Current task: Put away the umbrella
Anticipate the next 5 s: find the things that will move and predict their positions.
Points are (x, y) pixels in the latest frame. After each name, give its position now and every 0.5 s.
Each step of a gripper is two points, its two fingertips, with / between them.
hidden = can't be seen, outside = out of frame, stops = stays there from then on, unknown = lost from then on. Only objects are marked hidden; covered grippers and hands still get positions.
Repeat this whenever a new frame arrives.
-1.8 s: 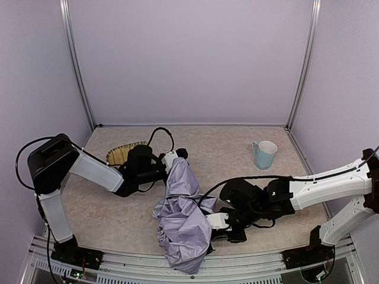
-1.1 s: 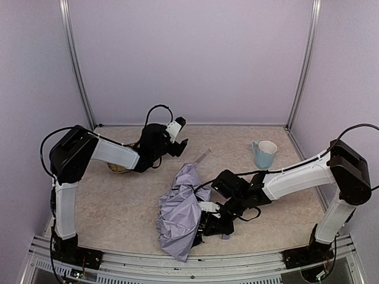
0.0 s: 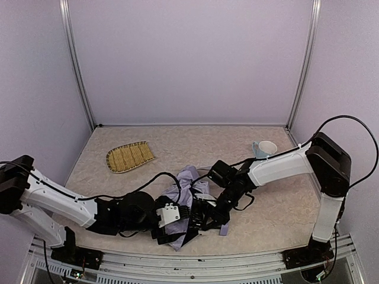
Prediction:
lavender folding umbrella: (187, 211) (191, 209) (194, 205) (196, 205) (197, 205) (198, 204) (199, 204) (198, 206) (199, 207) (203, 204) (204, 202)
robot's left gripper: (178, 205)/(185, 232) (184, 214)/(189, 229) (189, 216)/(193, 225) (195, 216)/(197, 224) (197, 216)/(198, 223) (196, 216)/(197, 223) (183, 191)/(188, 207) (173, 198)/(179, 226) (189, 199)/(192, 223) (194, 211)/(195, 220) (195, 212)/(196, 218)
robot's right gripper: (204, 228)/(204, 228) (204, 230)/(206, 224) (207, 214)/(213, 200) (207, 221)/(210, 197) (205, 233)/(205, 207) (200, 222)/(200, 215) (199, 223)/(199, 220) (200, 221)/(200, 220) (200, 218)/(200, 217) (202, 211)/(203, 210) (214, 191)/(219, 184)

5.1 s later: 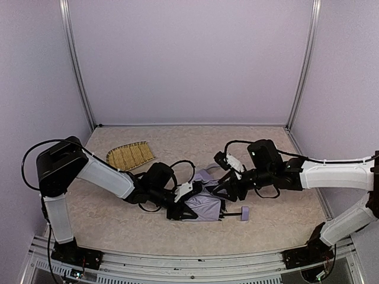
lavender folding umbrella: (204, 202) (205, 201) (205, 200) (200, 202) (195, 205) (196, 209) (205, 204) (209, 202) (208, 199) (207, 199) (203, 202)
robot's left gripper: (195, 212)/(195, 218) (195, 212)/(196, 217) (195, 212)/(195, 217) (178, 200)/(180, 214) (169, 201)/(172, 220) (187, 207)/(188, 226) (200, 211)/(201, 221) (202, 209)/(203, 217) (200, 206)/(201, 211) (200, 208)/(200, 212) (182, 191)/(185, 208)
robot's right gripper: (213, 193)/(218, 184) (209, 223)/(209, 196) (206, 218)/(205, 205) (201, 218)/(201, 209) (197, 224)/(197, 218) (197, 225)/(196, 221) (208, 219)/(209, 212) (219, 190)/(223, 177) (215, 219)/(215, 197) (209, 209)/(210, 203) (206, 215)/(206, 208)

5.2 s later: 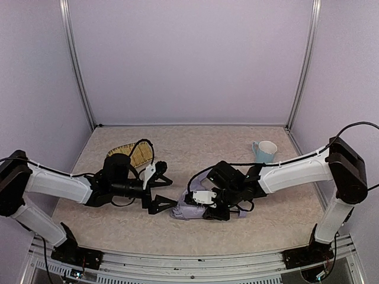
lavender folding umbrella: (200, 205) (197, 212) (202, 209) (209, 208) (213, 208) (213, 207) (211, 210) (206, 213) (201, 215) (197, 216) (202, 217)
robot's left gripper: (172, 183)/(177, 204) (183, 199)/(185, 225) (191, 207)/(192, 220) (197, 210)/(198, 218) (206, 212)/(206, 219) (206, 213)/(206, 219) (202, 214)/(202, 221) (189, 209)/(189, 225) (162, 186)/(166, 205) (185, 204)/(187, 229) (192, 215)/(192, 227)
robot's right gripper: (205, 219)/(206, 213) (203, 223)/(203, 220) (206, 220)/(206, 217) (217, 209)/(220, 198) (224, 214)/(228, 192) (219, 223)/(221, 202) (214, 217)/(215, 206) (208, 221)/(208, 211) (205, 224)/(205, 216) (203, 226)/(203, 222) (206, 225)/(206, 221)

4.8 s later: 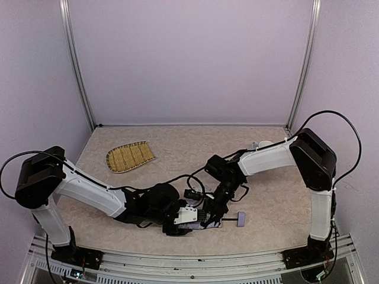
lavender folding umbrella: (199, 218) (208, 217) (212, 216) (212, 216) (212, 216) (211, 215) (209, 191) (204, 163) (201, 145) (200, 148) (200, 149)
robot's left gripper: (190, 211)/(190, 230) (199, 215)/(199, 227) (199, 215)/(200, 225) (202, 217)/(202, 226) (201, 217)/(201, 226) (184, 188)/(189, 213) (162, 166)/(168, 189) (178, 184)/(181, 211) (188, 183)/(189, 212) (199, 199)/(197, 208) (197, 205)/(194, 219)
robot's right gripper: (204, 227)/(204, 223) (214, 222)/(215, 212) (221, 213)/(223, 194) (217, 230)/(217, 210) (214, 219)/(214, 215) (216, 219)/(217, 212) (212, 179)/(213, 172) (207, 146)/(207, 137) (208, 149)/(208, 139) stops

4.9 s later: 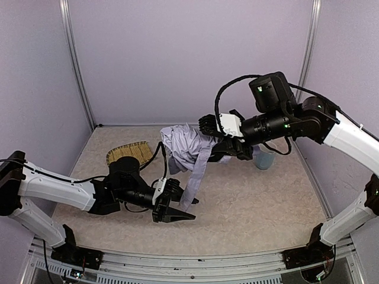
lavender folding umbrella: (200, 148) (201, 150) (202, 176) (199, 218) (192, 228) (192, 232) (192, 231) (193, 231) (200, 229) (206, 230) (207, 230)
robot's left gripper: (198, 202)/(195, 217) (193, 216)/(193, 217) (189, 193)/(189, 193) (195, 186)/(195, 186) (185, 200)/(185, 200) (177, 157)/(182, 167) (175, 204)/(179, 224) (176, 219)/(179, 242) (187, 227)/(188, 236) (193, 227)/(193, 237) (193, 227)/(193, 237)
robot's right gripper: (206, 150)/(205, 141) (209, 151)/(208, 142) (210, 176)/(208, 168) (204, 226)/(202, 219) (195, 238)/(195, 232) (196, 240)/(196, 236) (197, 239)/(197, 235) (198, 237)/(198, 234) (204, 235)/(204, 229) (212, 220)/(215, 202) (204, 200)/(216, 191)

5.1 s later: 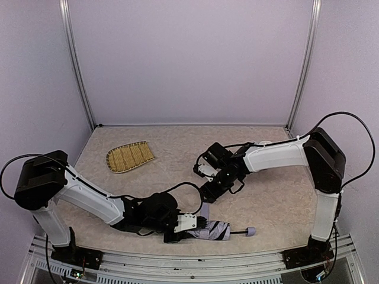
robot's right gripper: (202, 201)/(213, 192) (201, 208)/(210, 200) (206, 208)/(206, 208) (205, 193)/(208, 191) (204, 212)/(217, 203) (204, 208)/(205, 207) (204, 201)/(204, 201) (206, 192)/(206, 192) (205, 195)/(216, 186) (210, 209)/(213, 197) (209, 208)/(211, 199)

